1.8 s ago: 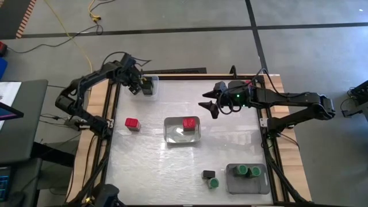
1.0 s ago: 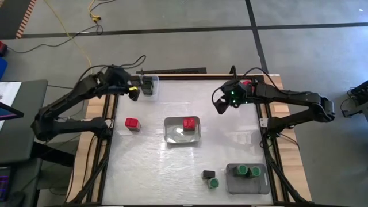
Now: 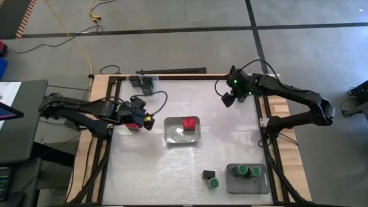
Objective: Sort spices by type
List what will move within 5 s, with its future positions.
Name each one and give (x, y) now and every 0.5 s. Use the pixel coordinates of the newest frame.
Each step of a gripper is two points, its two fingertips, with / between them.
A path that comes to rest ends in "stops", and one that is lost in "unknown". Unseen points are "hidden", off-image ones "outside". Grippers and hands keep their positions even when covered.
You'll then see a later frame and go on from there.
robot's left gripper: (147, 110)/(153, 114) (149, 113)/(153, 121) (150, 114)/(153, 122) (142, 114)/(148, 126) (143, 114)/(146, 126) (148, 114)/(152, 126) stops
robot's right gripper: (223, 98)/(230, 92) (221, 104)/(228, 97) (219, 111)/(225, 103) (217, 114)/(224, 109) (210, 122)/(217, 115) (205, 150)/(205, 137) (211, 181)/(208, 167) (214, 190)/(210, 176) (212, 189)/(209, 176) (214, 190)/(211, 177) (214, 188)/(212, 178)

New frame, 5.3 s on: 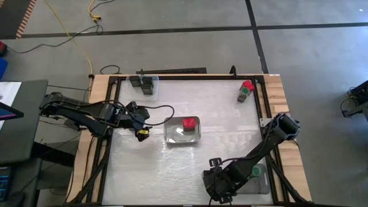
green-lidded spice jar: hidden (220, 175) hidden hidden (256, 186) stops
robot's right gripper: (215, 188)/(212, 178) (224, 179)/(222, 169) (251, 188)/(250, 177) (261, 192)/(260, 181) (257, 191)/(256, 181) (259, 192)/(257, 182) (258, 191)/(257, 181) (258, 191)/(256, 180) (258, 192)/(257, 180) (260, 192)/(258, 177) (243, 191)/(243, 175)

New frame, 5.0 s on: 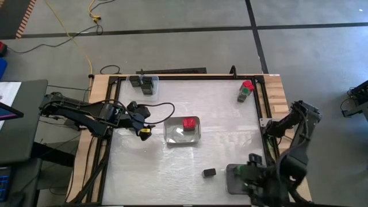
red-lidded spice tin: hidden hidden hidden (133, 125) (133, 125) (133, 125) (136, 122) (147, 116) (166, 116) (176, 122) (177, 125)
robot's left gripper: (149, 113)/(155, 125) (143, 116)/(148, 127) (134, 115)/(133, 128) (133, 118)/(130, 130) (134, 117)/(132, 128) (134, 118)/(132, 128) (133, 120)/(132, 127) (144, 109)/(145, 117) (167, 111)/(168, 119) (175, 118)/(176, 126) (177, 119)/(178, 127)
robot's right gripper: (243, 191)/(243, 175) (207, 144)/(216, 136) (198, 128)/(208, 121) (195, 127)/(205, 121) (194, 128)/(204, 122) (195, 128)/(204, 122) (200, 133)/(210, 126) (218, 132)/(228, 124) (225, 136)/(231, 128) (227, 138)/(231, 130) (227, 139)/(232, 131)

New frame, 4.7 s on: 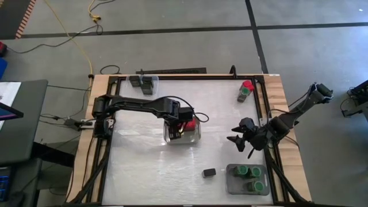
robot's left gripper: (174, 120)/(176, 128) (174, 121)/(175, 128) (176, 120)/(177, 128) (176, 119)/(177, 128) (176, 119)/(177, 128) (176, 119)/(177, 128) (174, 117)/(176, 128) (171, 117)/(172, 128) (151, 115)/(154, 125) (148, 111)/(150, 122) (156, 119)/(159, 131)
robot's right gripper: (227, 138)/(231, 130) (227, 139)/(232, 131) (227, 139)/(232, 131) (227, 139)/(231, 131) (227, 139)/(231, 131) (227, 139)/(232, 131) (227, 140)/(232, 132) (226, 134)/(231, 128) (217, 124)/(223, 118) (211, 121)/(218, 114) (229, 130)/(237, 123)

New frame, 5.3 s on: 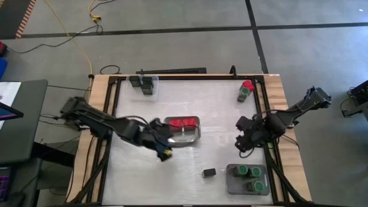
black-lidded spice tin: (209, 173) (209, 173) hidden hidden hidden hidden hidden hidden hidden (196, 151) (161, 119)
robot's left gripper: (170, 132)/(174, 144) (205, 151)/(210, 164) (210, 163)/(212, 176) (209, 166)/(211, 179) (209, 166)/(211, 179) (211, 167)/(213, 179) (210, 167)/(211, 177) (208, 169)/(210, 176) (208, 168)/(209, 175) (197, 148)/(196, 155) (162, 118)/(162, 123)
robot's right gripper: (236, 138)/(242, 129) (241, 145)/(246, 136) (242, 148)/(246, 138) (241, 147)/(246, 137) (241, 147)/(245, 138) (241, 147)/(245, 138) (241, 147)/(245, 137) (241, 147)/(245, 137) (241, 148)/(245, 138) (238, 148)/(243, 138) (235, 142)/(240, 134)

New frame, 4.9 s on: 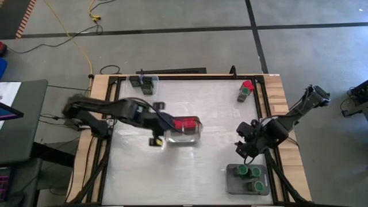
black-lidded spice tin: (167, 122) (137, 106) (136, 101) (141, 93) (144, 89) (144, 89) (144, 90) (141, 95) (139, 100) (143, 102) (149, 103)
robot's left gripper: (169, 123)/(169, 128) (138, 104)/(139, 109) (136, 97)/(137, 101) (140, 91)/(140, 95) (142, 89)/(142, 93) (141, 88)/(141, 92) (140, 88)/(140, 92) (140, 86)/(140, 91) (138, 94)/(139, 98) (136, 102)/(137, 106) (143, 104)/(144, 108)
robot's right gripper: (235, 144)/(241, 135) (233, 136)/(239, 128) (229, 130)/(236, 123) (229, 130)/(236, 123) (229, 130)/(236, 123) (229, 130)/(236, 123) (228, 128)/(236, 121) (225, 126)/(232, 120) (211, 111)/(215, 105) (189, 104)/(189, 103) (168, 106)/(169, 103)

